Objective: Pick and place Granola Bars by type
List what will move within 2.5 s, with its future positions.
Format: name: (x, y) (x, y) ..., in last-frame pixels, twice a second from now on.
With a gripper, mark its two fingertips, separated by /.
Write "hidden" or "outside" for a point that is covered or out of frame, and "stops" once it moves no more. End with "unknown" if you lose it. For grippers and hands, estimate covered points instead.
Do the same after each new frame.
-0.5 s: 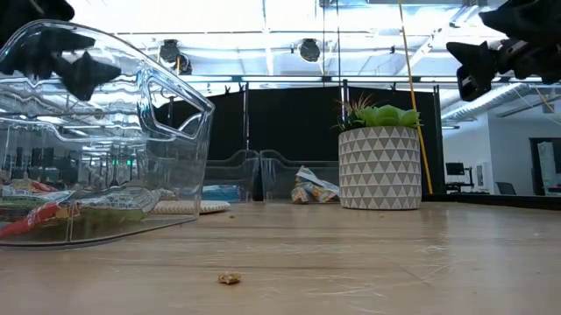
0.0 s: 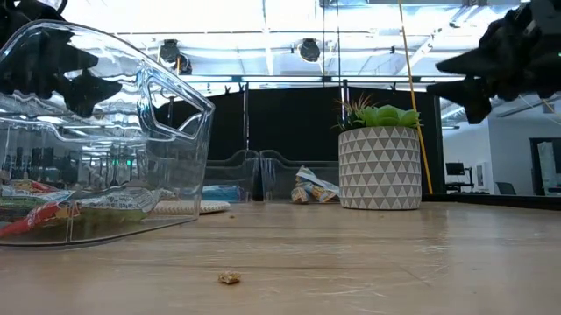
robot's left gripper: (126, 85)/(96, 58) (127, 94)/(97, 71) (129, 99)/(103, 79) stops
robot's right gripper: (434, 75)/(426, 92) (439, 103)/(432, 118) (441, 104)/(433, 119) (439, 99)/(431, 115) stops

